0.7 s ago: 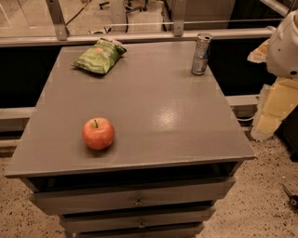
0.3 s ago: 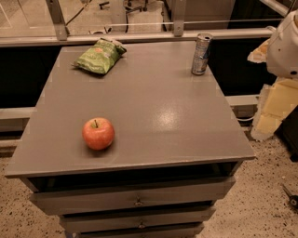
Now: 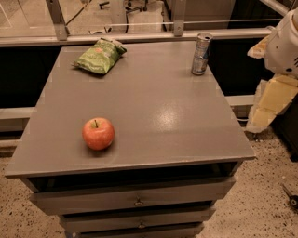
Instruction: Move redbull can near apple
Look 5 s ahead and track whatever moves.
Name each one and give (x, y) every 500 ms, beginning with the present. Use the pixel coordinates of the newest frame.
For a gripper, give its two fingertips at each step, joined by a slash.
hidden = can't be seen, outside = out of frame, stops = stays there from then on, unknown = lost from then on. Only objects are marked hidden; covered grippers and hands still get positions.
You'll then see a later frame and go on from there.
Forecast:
silver and blue Red Bull can: (202, 54) (202, 54) (202, 54) (202, 54) (202, 54) (202, 54) (201, 54) (192, 50) (189, 48) (181, 51) (161, 64)
robot gripper: (251, 130)/(249, 54) (234, 102)/(245, 39) (220, 80)/(242, 29) (208, 64)/(237, 23) (200, 60)/(222, 27) (192, 60)/(206, 33) (189, 55)/(197, 40) (182, 48)/(188, 33) (179, 44)/(185, 30) (171, 47)/(178, 33) (151, 60)/(157, 45)

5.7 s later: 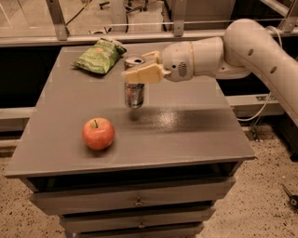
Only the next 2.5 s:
silver and blue Red Bull can: (135, 81) (123, 89) (114, 96) (103, 103) (78, 112) (73, 112)
robot gripper: (124, 76)/(130, 60) (112, 85)/(118, 69) (102, 94)/(109, 75) (104, 109)/(108, 73) (112, 119)/(115, 68) (127, 112)/(130, 61)

